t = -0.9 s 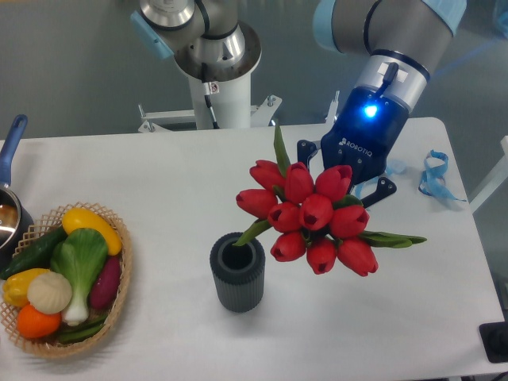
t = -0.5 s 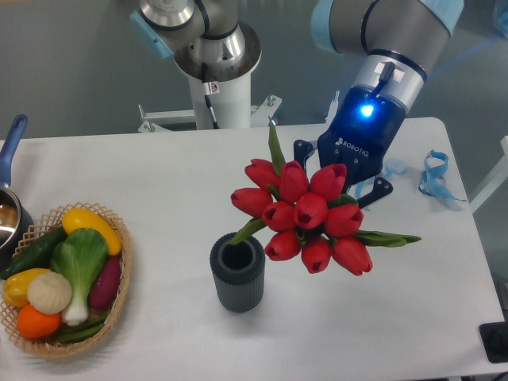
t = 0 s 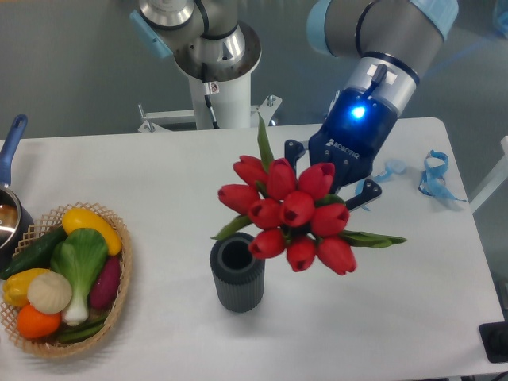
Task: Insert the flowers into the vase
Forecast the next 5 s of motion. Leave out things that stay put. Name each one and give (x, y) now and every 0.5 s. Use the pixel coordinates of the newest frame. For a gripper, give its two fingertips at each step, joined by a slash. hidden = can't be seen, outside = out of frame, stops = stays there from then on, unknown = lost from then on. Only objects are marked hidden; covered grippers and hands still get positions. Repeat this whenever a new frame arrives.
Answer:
red tulip bouquet: (292, 212) (248, 198) (235, 206) (224, 213) (218, 216) (223, 226) (230, 232) (237, 237) (230, 253) (227, 250) (224, 248)
gripper: (307, 235)/(292, 226) (251, 231)/(238, 220) (238, 241)/(229, 231) (225, 244)/(216, 234) (220, 245)/(211, 236) (223, 251)/(215, 242) (237, 263)/(224, 248) (255, 266)/(226, 235) (279, 265)/(243, 231) (407, 203)/(357, 187) (490, 135)/(436, 132)

